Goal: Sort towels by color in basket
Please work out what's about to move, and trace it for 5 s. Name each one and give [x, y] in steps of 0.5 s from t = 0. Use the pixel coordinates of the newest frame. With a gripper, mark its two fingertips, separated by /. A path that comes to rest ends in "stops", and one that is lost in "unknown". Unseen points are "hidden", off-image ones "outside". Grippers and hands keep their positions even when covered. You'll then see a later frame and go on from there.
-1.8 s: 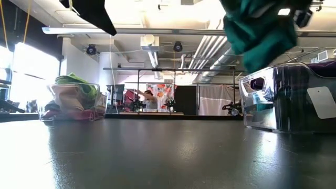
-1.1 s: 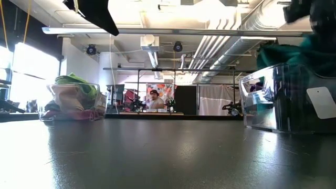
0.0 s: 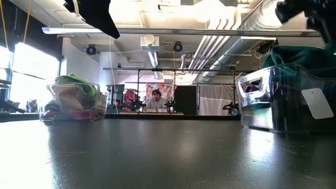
dark teal towel: [303, 72] [305, 78] [307, 89] [302, 81] [303, 82] [306, 83] [307, 79] [307, 77] stops
clear plastic bin with white label: [289, 99] [289, 99] [287, 99] [282, 99] [283, 99] [287, 99] stops
left gripper: [117, 39]/[120, 36] [117, 43]/[120, 40] [117, 43]/[121, 40] [118, 42]/[121, 39] [120, 42]/[123, 39] [124, 42]/[128, 39] [129, 42]/[133, 39] [132, 41]/[136, 39] [131, 40]/[135, 37] [129, 36]/[132, 33] [116, 44]/[120, 41]
right gripper: [331, 49]/[327, 47] [293, 63]/[289, 62] [297, 99]/[292, 98] [278, 75]/[273, 73] [281, 83]/[276, 81] [272, 79]/[269, 76] [239, 40]/[237, 37] [219, 35]/[217, 31] [228, 66]/[226, 60] [237, 31]/[241, 18] [262, 22]/[262, 15]

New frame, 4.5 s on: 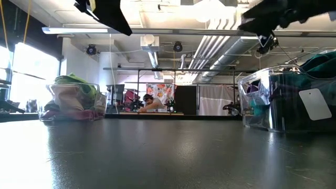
left gripper: [129, 36]/[132, 33] [115, 45]/[119, 42] [129, 46]/[132, 44] [126, 26]/[128, 23] [99, 26]/[100, 22] [85, 42]/[85, 39] [82, 44]/[83, 40] [80, 44]/[81, 40] [79, 42]/[79, 38] [77, 40]/[78, 36] [77, 39]/[77, 36]
right gripper: [238, 28]/[242, 15] [263, 22]/[263, 15] [279, 23]/[277, 19] [286, 30]/[284, 26] [287, 33]/[286, 29] [284, 35]/[283, 31] [275, 45]/[275, 40] [271, 49]/[271, 44] stops

